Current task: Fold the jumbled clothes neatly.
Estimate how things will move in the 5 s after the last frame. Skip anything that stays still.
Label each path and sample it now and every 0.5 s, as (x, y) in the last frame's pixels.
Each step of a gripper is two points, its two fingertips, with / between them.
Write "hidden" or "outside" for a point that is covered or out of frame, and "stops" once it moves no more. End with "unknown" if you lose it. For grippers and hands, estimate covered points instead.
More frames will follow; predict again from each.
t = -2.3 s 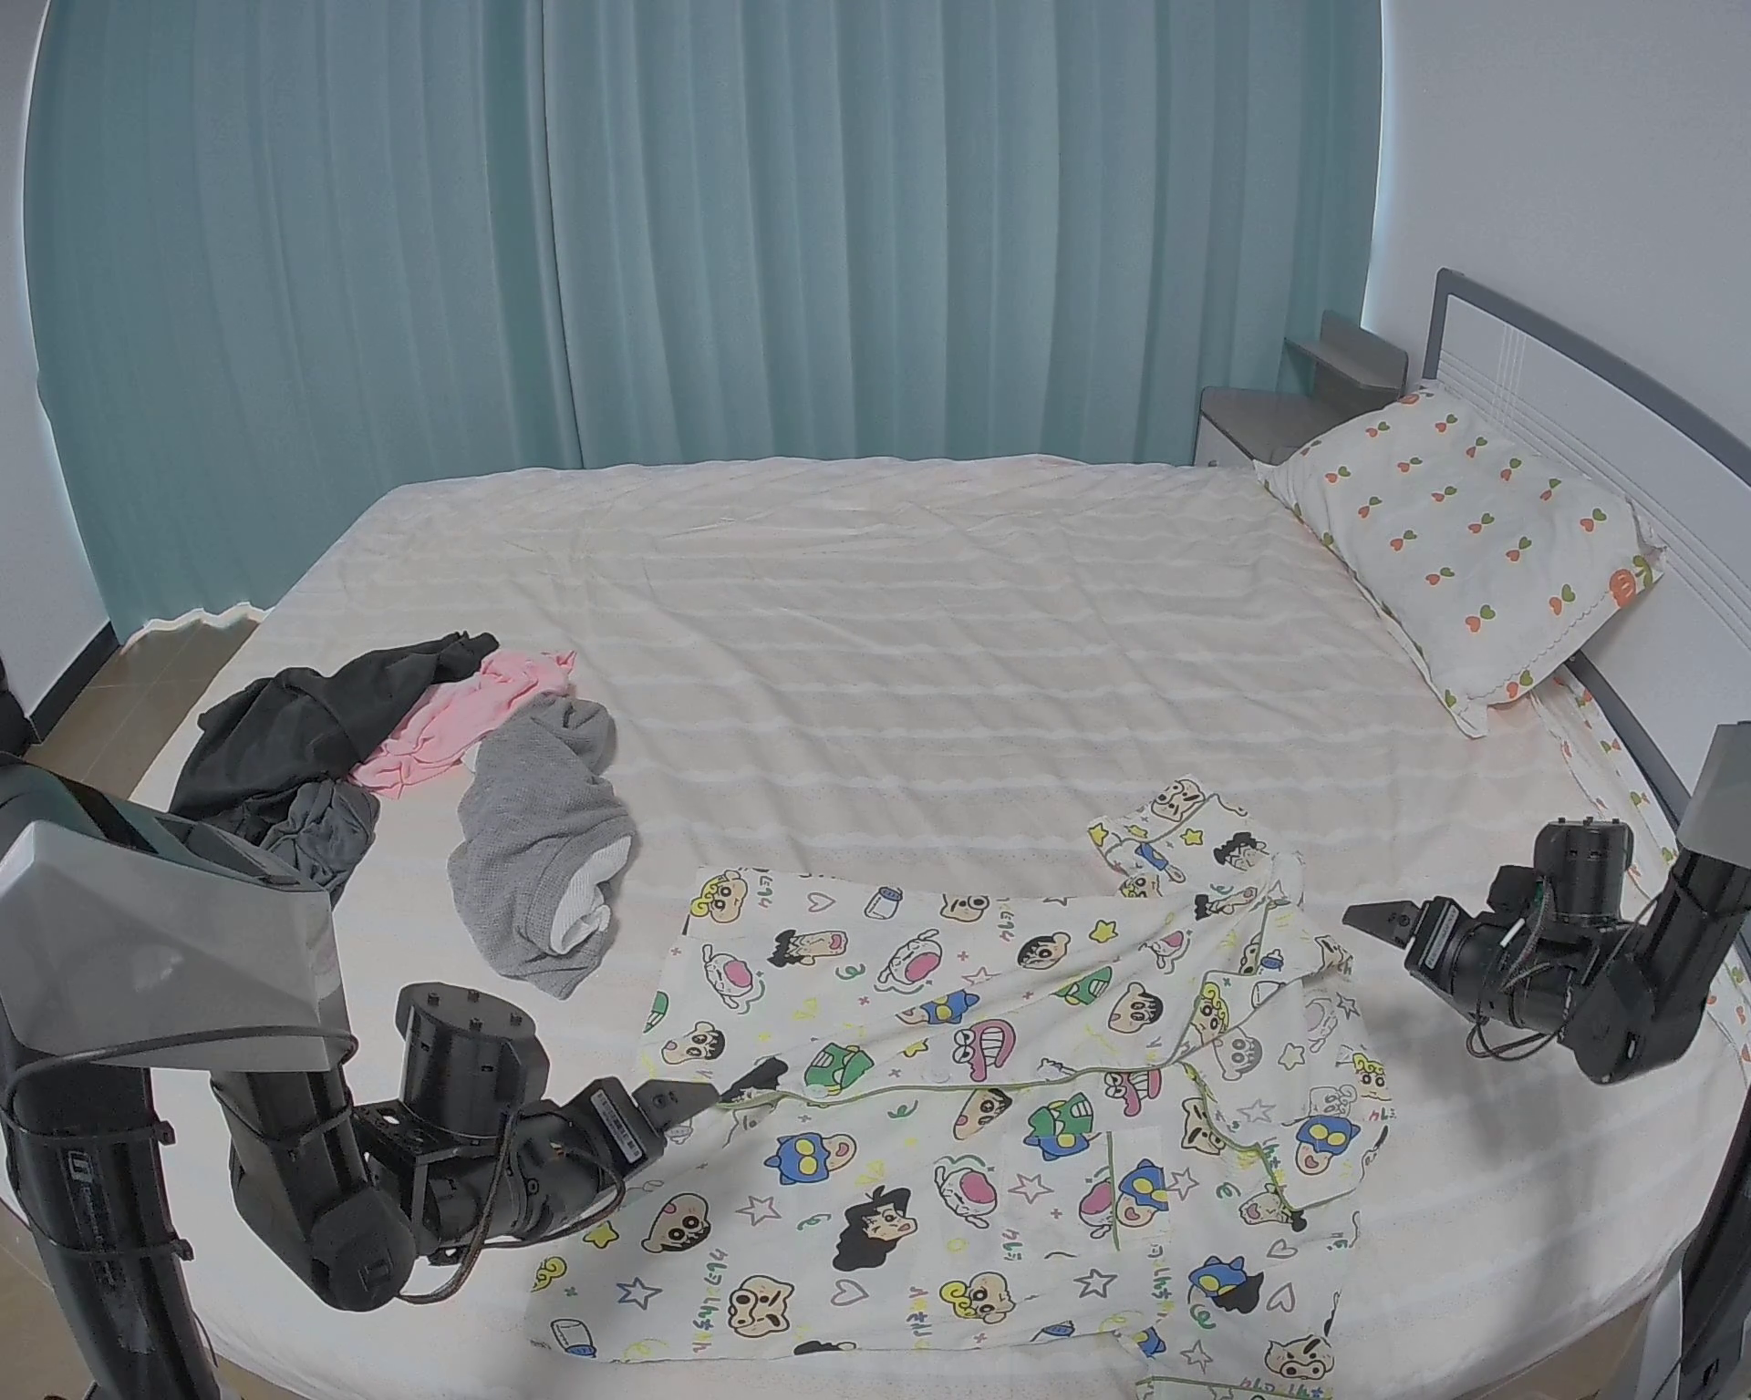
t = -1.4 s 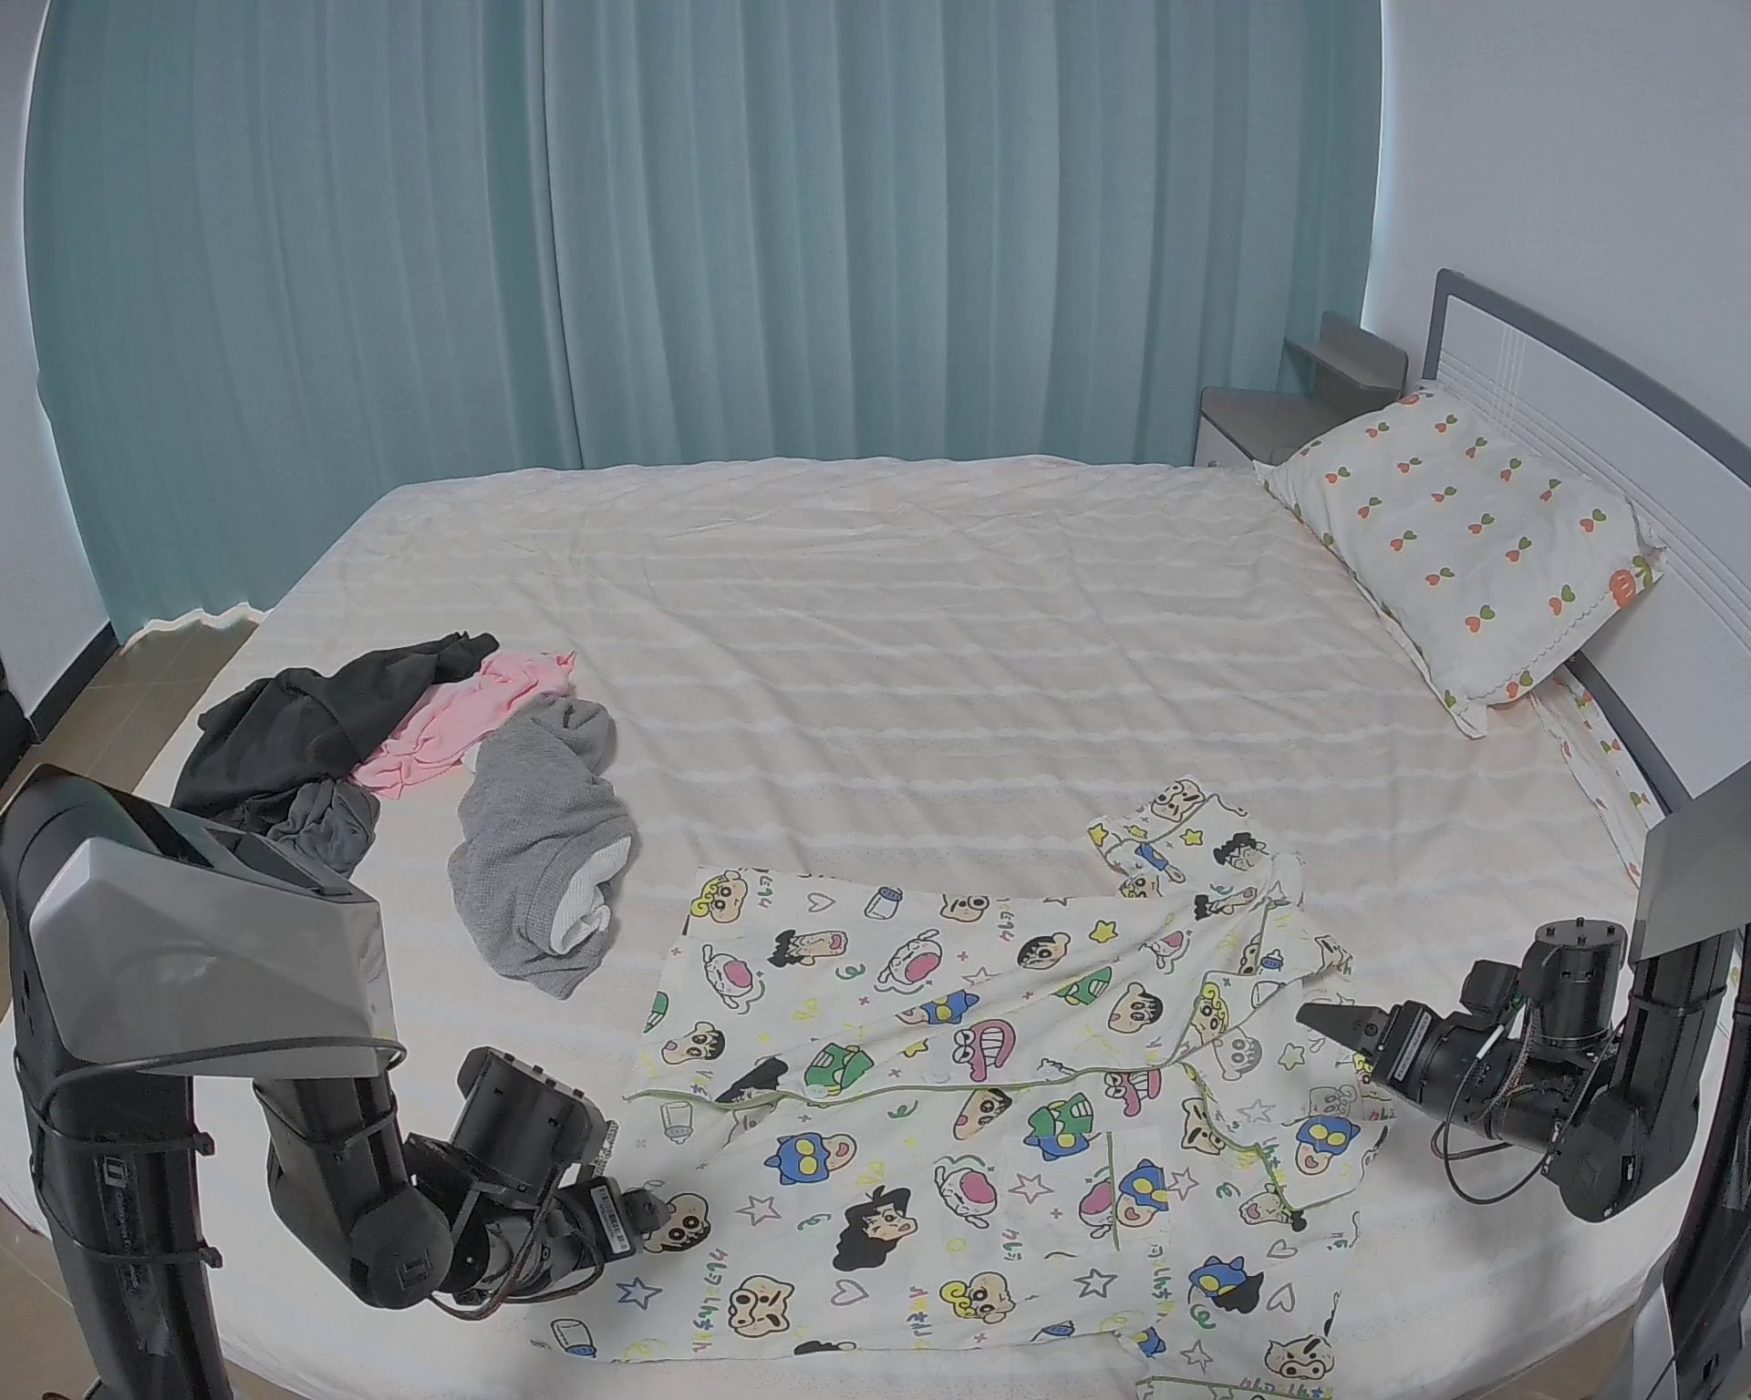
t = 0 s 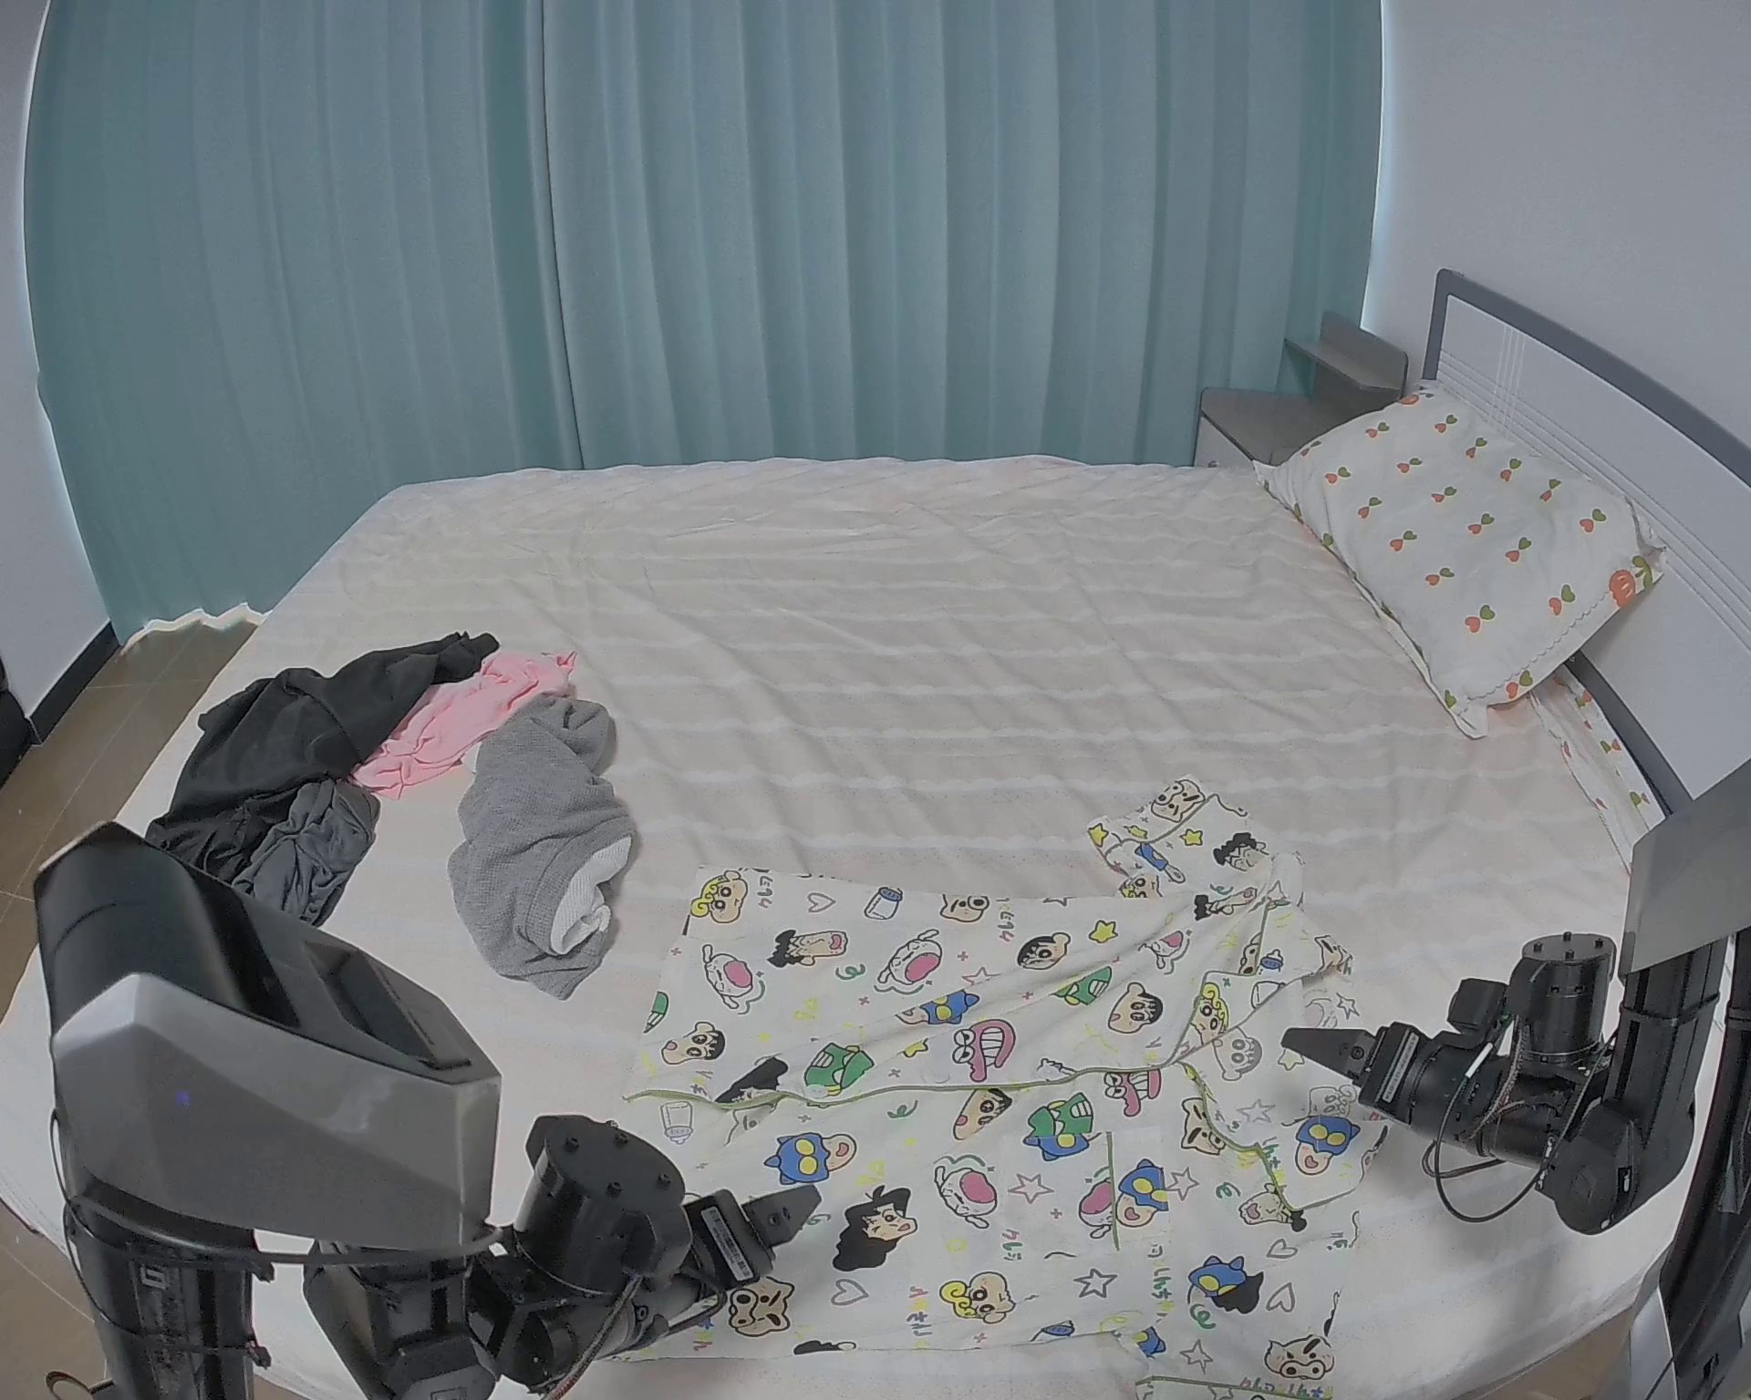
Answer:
robot's left gripper: (684, 1243)/(805, 1202) (590, 1176)/(698, 1125) (571, 1192)/(681, 1152) (604, 1222)/(721, 1190) (665, 1246)/(785, 1215) (692, 1297)/(821, 1282) (627, 1222)/(745, 1186) (512, 1234)/(631, 1212) (538, 1250)/(653, 1233) (591, 1237)/(597, 1236) (680, 1221)/(686, 1220)

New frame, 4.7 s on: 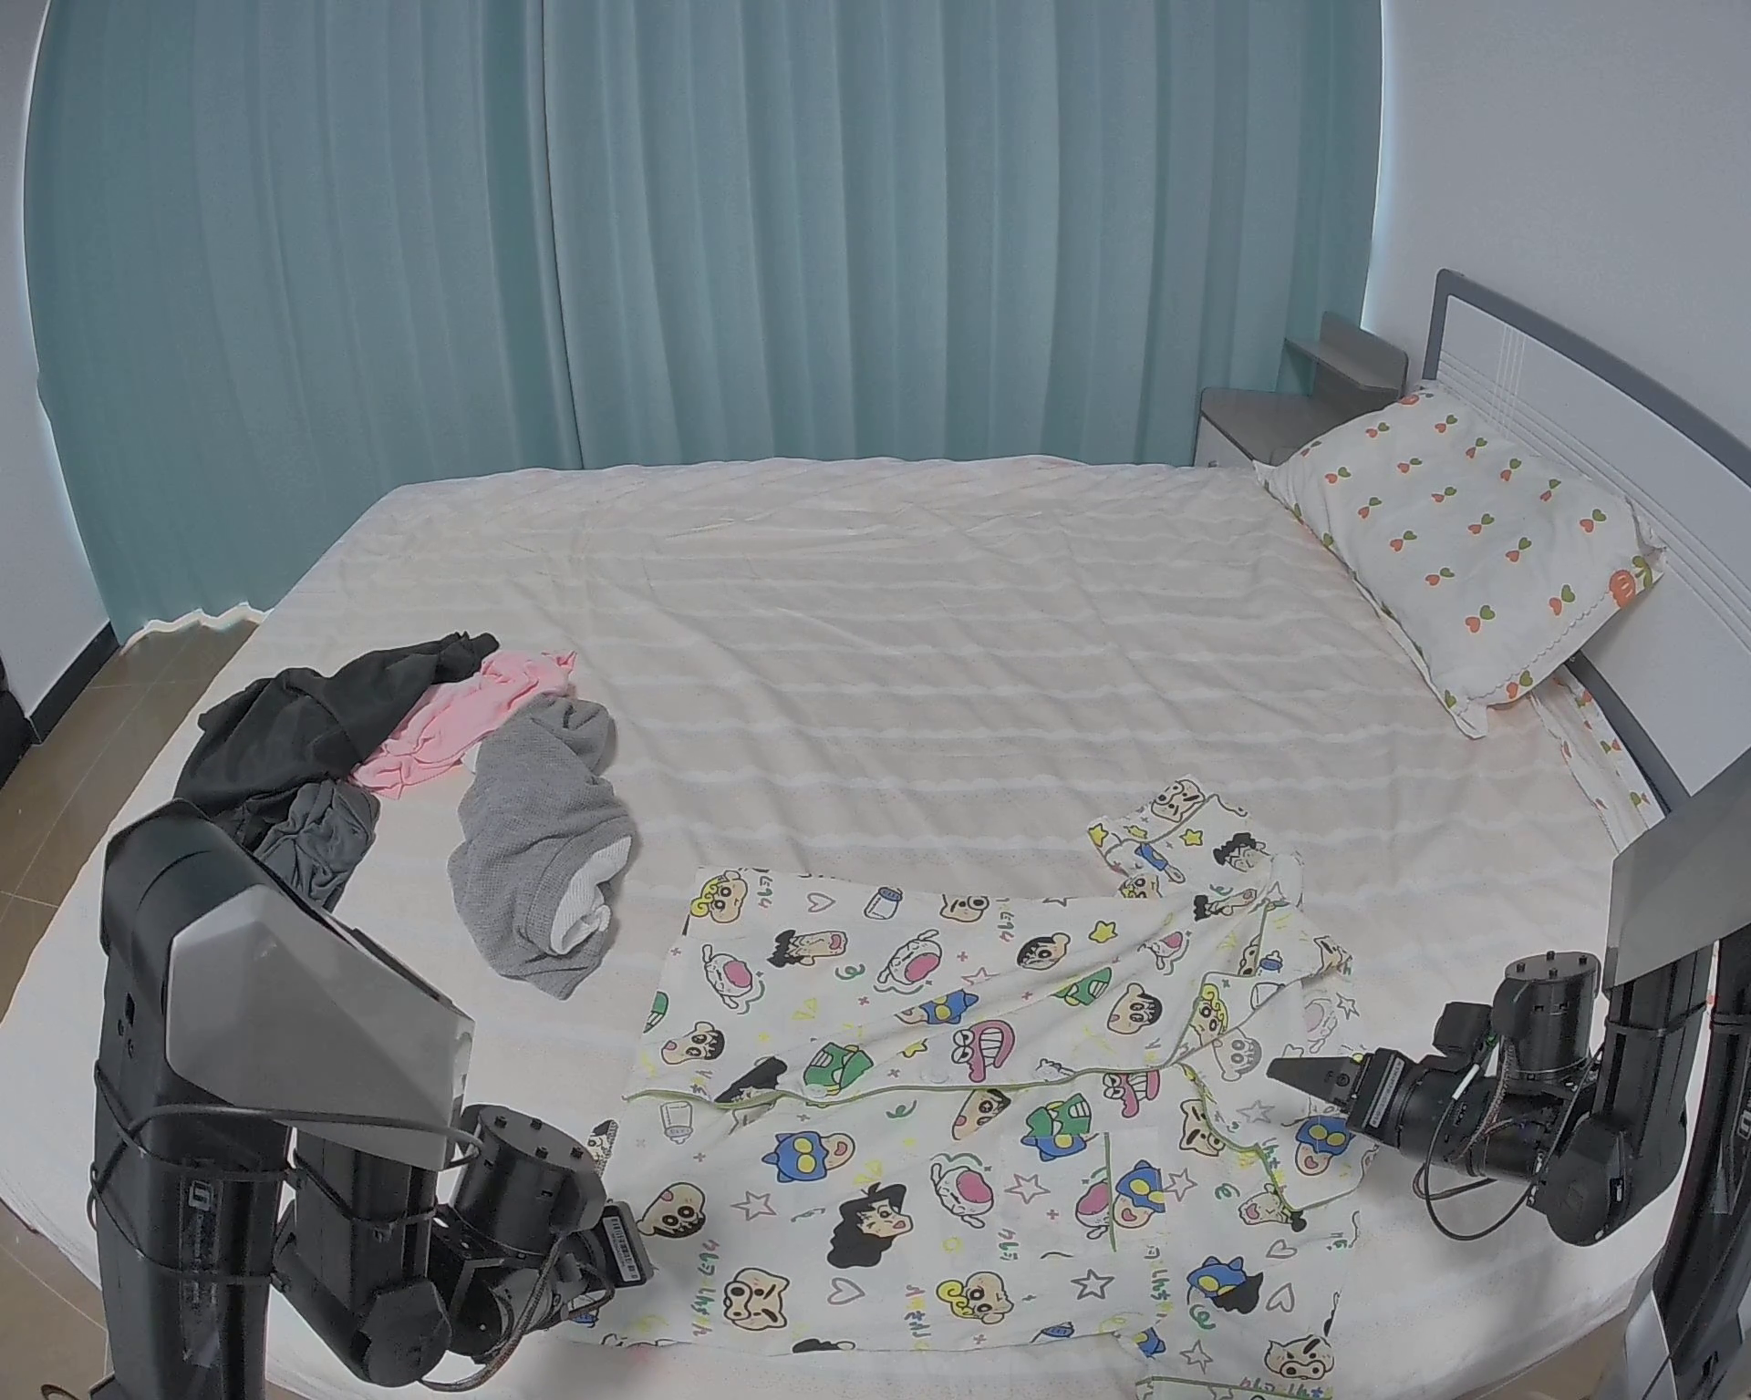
robot's left gripper: (607, 1219)/(612, 1218) (715, 1270)/(721, 1270) (743, 1348)/(751, 1349) (677, 1345)/(815, 1369) (675, 1282)/(813, 1280) (652, 1206)/(772, 1163) (652, 1240)/(765, 1186) (652, 1246)/(769, 1194) (654, 1238)/(772, 1187) (649, 1235)/(770, 1188) (707, 1213)/(713, 1211)

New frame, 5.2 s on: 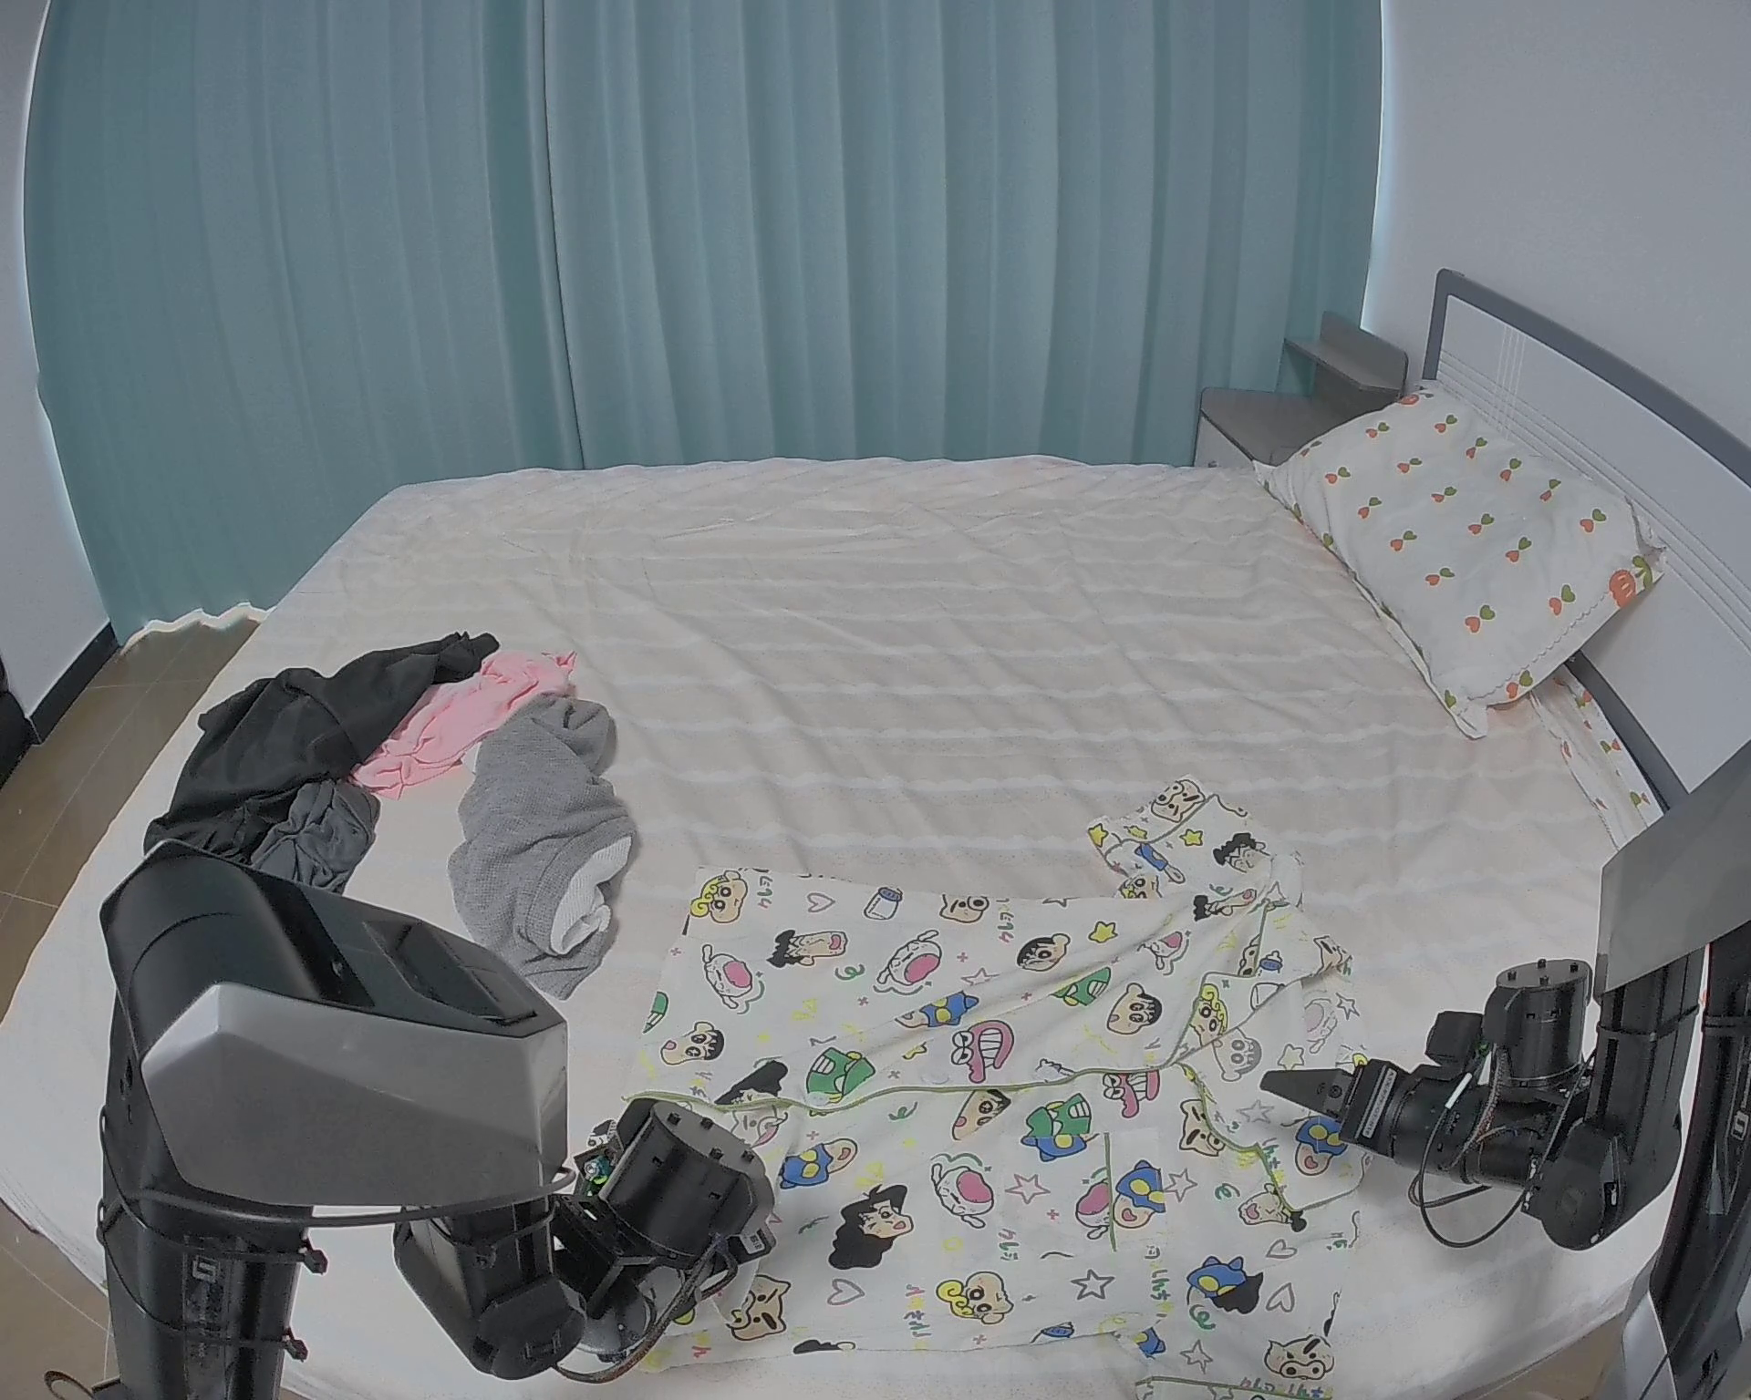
robot's left gripper: (706, 1210)/(711, 1208) (680, 1165)/(686, 1164) (648, 1120)/(654, 1119) (623, 1196)/(735, 1167) (648, 1248)/(761, 1190) (663, 1218)/(764, 1146) (664, 1204)/(757, 1127) (627, 1263)/(731, 1199) (666, 1252)/(770, 1188) (652, 1167)/(732, 1082) (582, 1053)/(649, 957)

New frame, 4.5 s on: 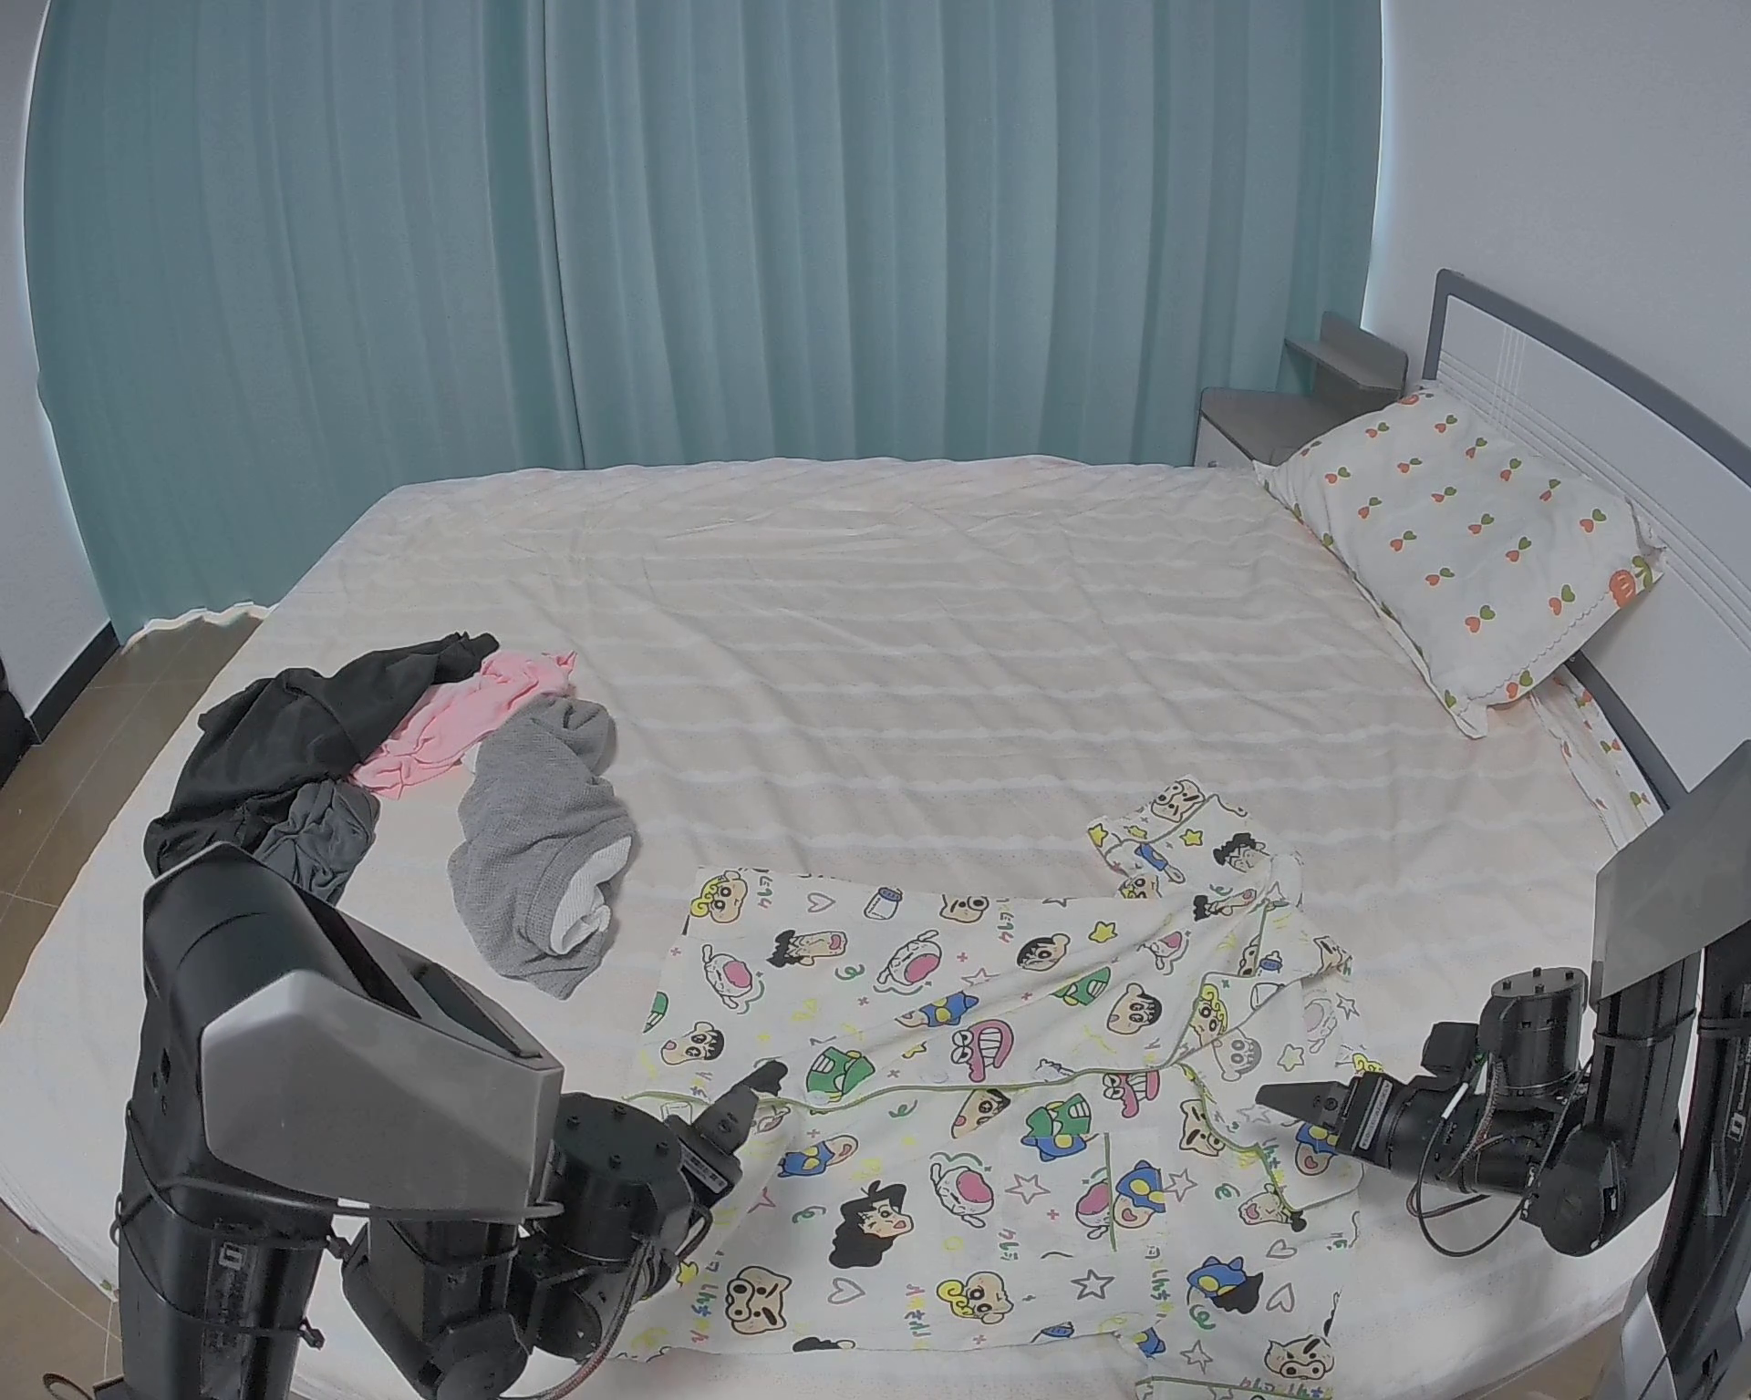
cartoon-print pajama shirt: (996, 1121) (992, 1119) (990, 1118) (990, 1118) (990, 1105) (990, 1009) (990, 1000) stops
robot's left gripper: (652, 1167)/(732, 1082) (582, 1053)/(649, 957) (535, 1051)/(600, 962) (543, 1109)/(598, 1019) (538, 1137)/(590, 1042) (558, 1202)/(635, 1126) (568, 1212)/(667, 1156) (584, 1199)/(689, 1149) (612, 1160)/(648, 1142) (609, 1166)/(614, 1164) (603, 1176)/(608, 1174)
robot's right gripper: (1263, 1092)/(1337, 1126) (1265, 1092)/(1338, 1126) (1265, 1092)/(1339, 1126) (1292, 1082)/(1371, 1105) (1309, 1131)/(1394, 1137) (1300, 1148)/(1385, 1153) (1286, 1162)/(1373, 1163) (1281, 1164)/(1369, 1164) (1280, 1165)/(1368, 1165) (1257, 1199)/(1347, 1195) (1207, 1246)/(1300, 1229)

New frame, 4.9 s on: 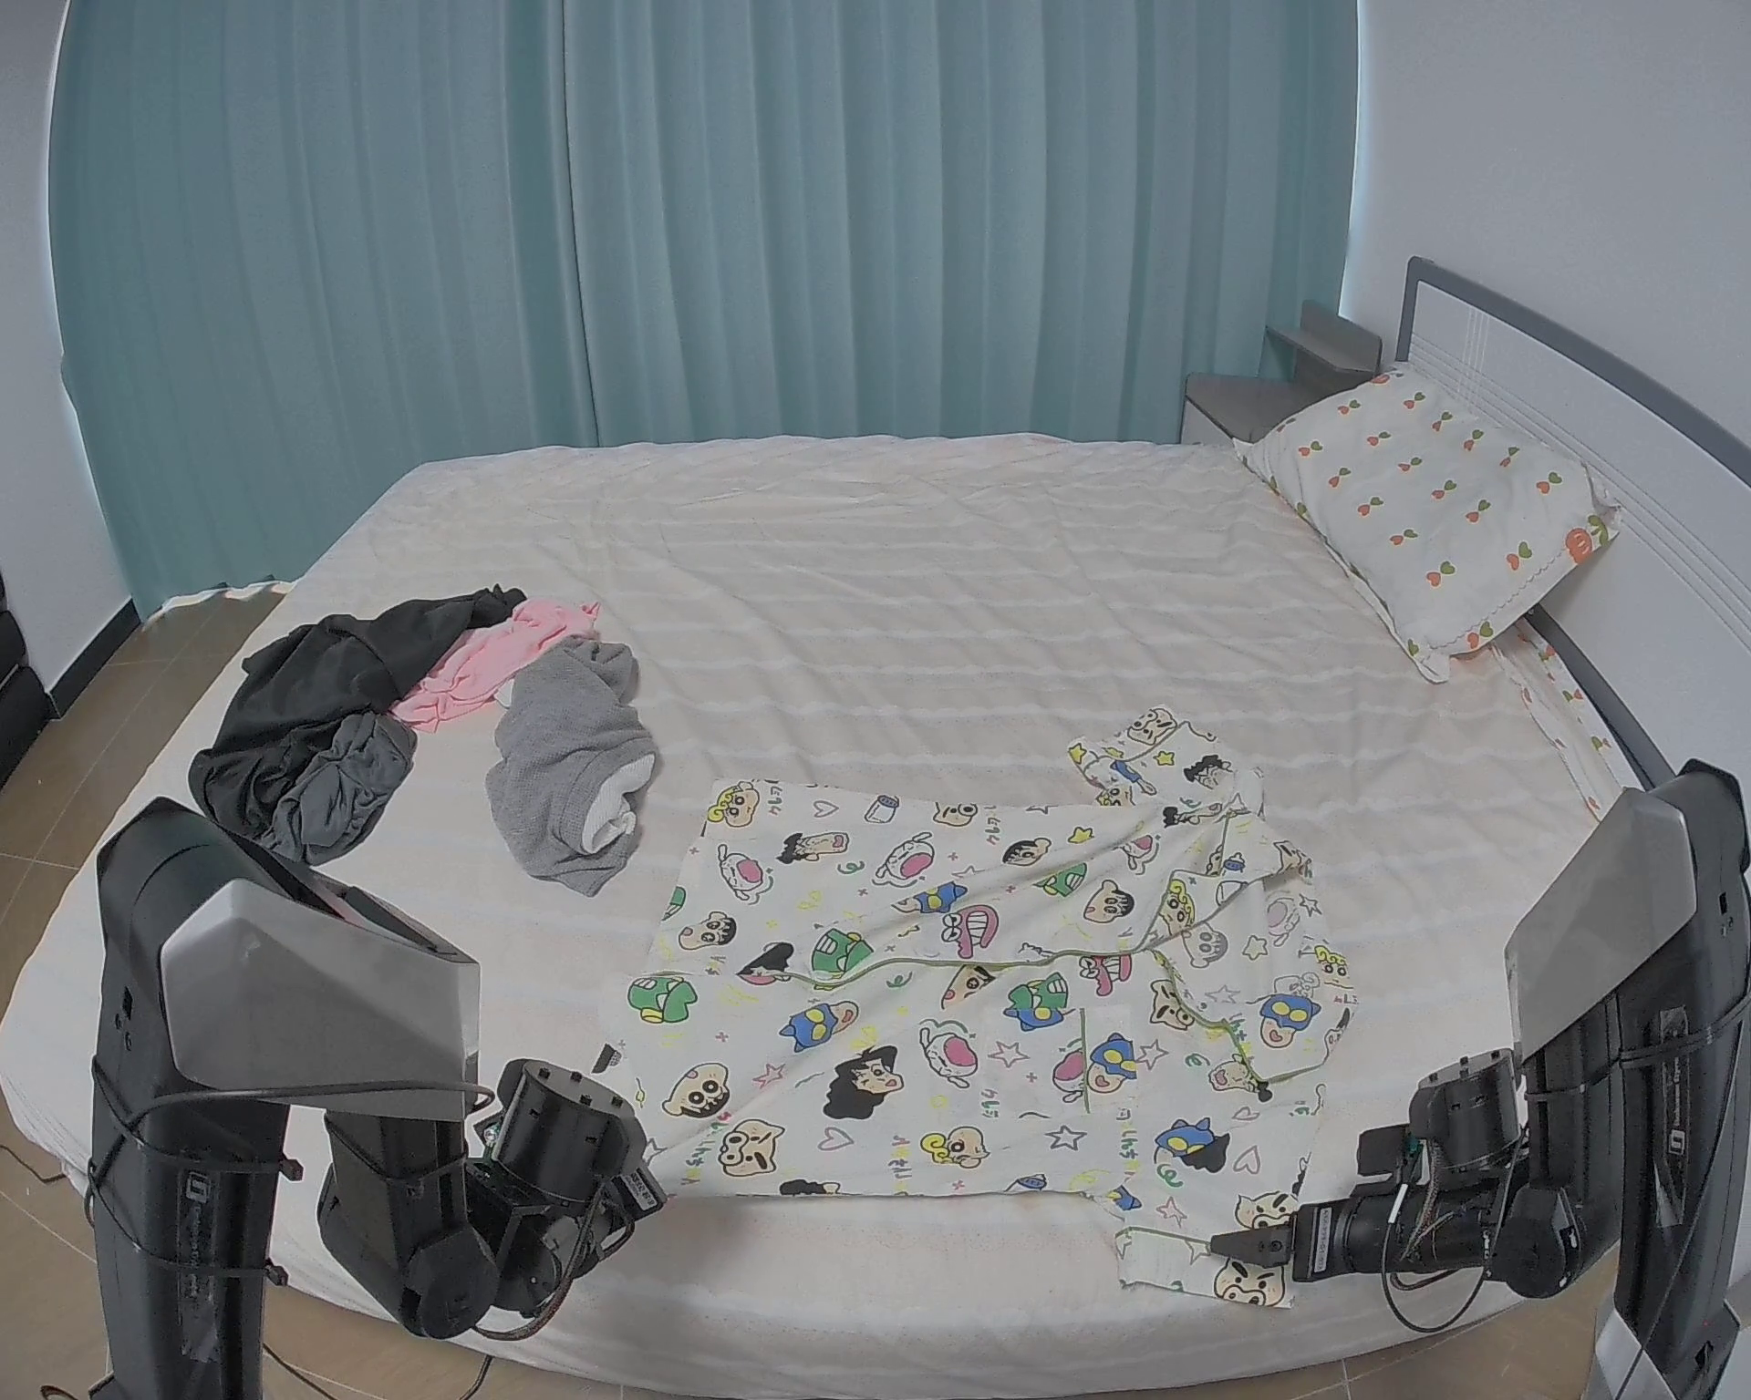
cartoon-print pajama shirt: (985, 993) (985, 995) (985, 998) (984, 1013) (982, 1032) (985, 1044) (989, 1056) (991, 1064) (992, 1071) (996, 1051) (1004, 1007)
robot's left gripper: (602, 1176)/(607, 1173) (611, 1179)/(616, 1177) (612, 1190)/(617, 1188) (602, 1220)/(607, 1218) (595, 1237)/(600, 1236) (604, 1248)/(610, 1248) (615, 1259)/(621, 1258) (611, 1289)/(617, 1289) (614, 1280)/(620, 1280) (624, 1174)/(629, 1172) (626, 1067)/(631, 1065)
robot's right gripper: (1214, 1243)/(1307, 1227) (1201, 1264)/(1270, 1247) (1242, 1258)/(1246, 1257) (1258, 1283)/(1262, 1282) (1278, 1317)/(1283, 1316) (1303, 1331)/(1307, 1329) (1330, 1330)/(1334, 1327) (1341, 1344)/(1345, 1341) (1338, 1342)/(1342, 1339) (1361, 1220)/(1364, 1218) (1390, 1110)/(1393, 1108)

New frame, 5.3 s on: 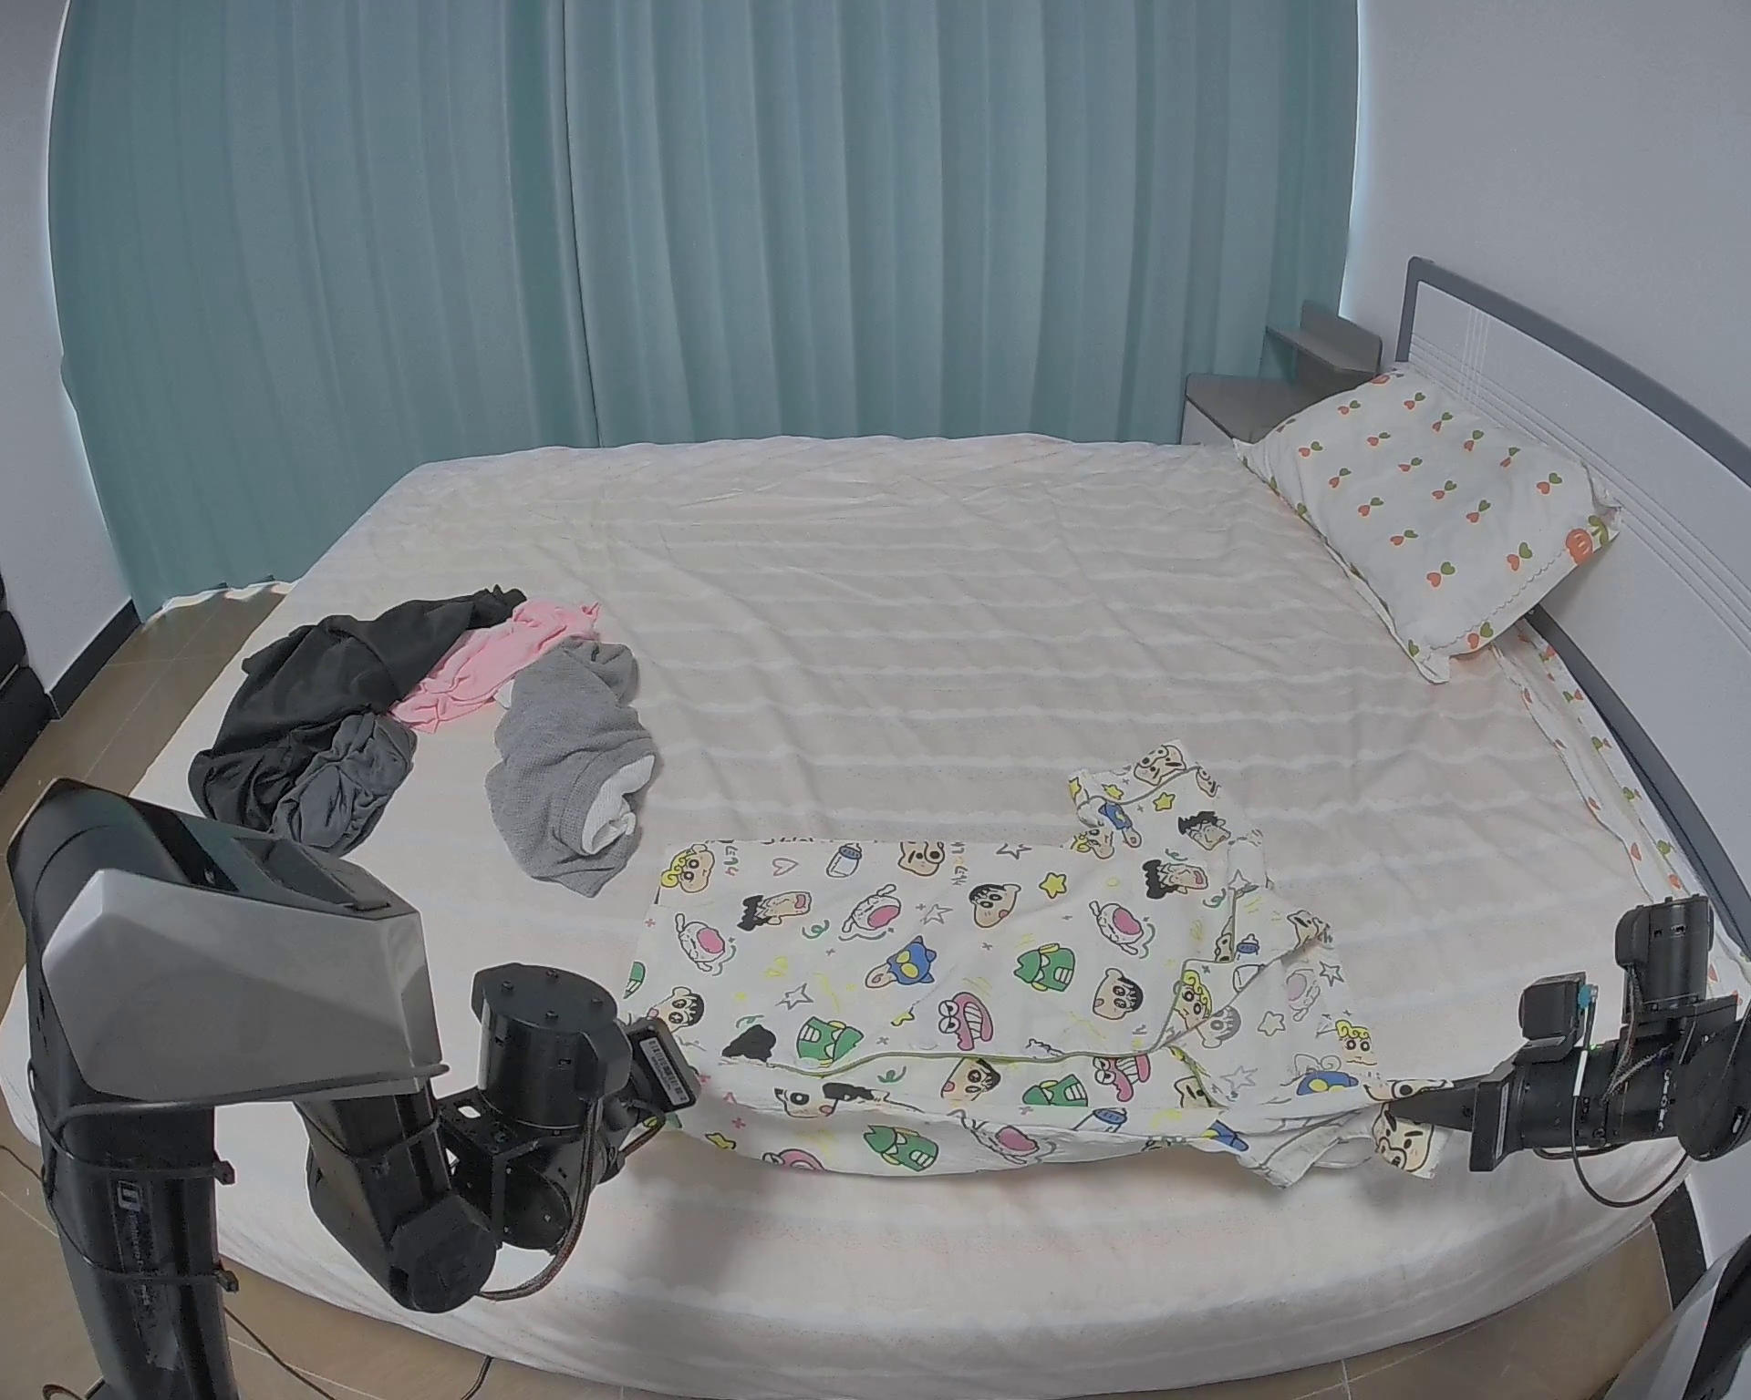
robot's left gripper: (631, 1019)/(637, 1017) (628, 1005)/(633, 1003) (637, 1001)/(643, 999) (653, 1001)/(658, 1000) (665, 994)/(670, 992) (600, 1007)/(703, 952) (550, 1028)/(645, 958) (583, 1108)/(646, 1012) (579, 1173)/(635, 1081) (581, 1180)/(638, 1089) (586, 1180)/(648, 1092)
robot's right gripper: (1393, 1102)/(1396, 1100) (1397, 1074)/(1400, 1073) (1363, 1035)/(1366, 1034) (1314, 1007)/(1318, 1006) (1308, 986)/(1311, 985) (1277, 998)/(1342, 1000) (1297, 950)/(1353, 987) (1240, 977)/(1310, 1031) (1233, 1027)/(1303, 1083) (1225, 1040)/(1295, 1090) (1229, 1055)/(1302, 1104)

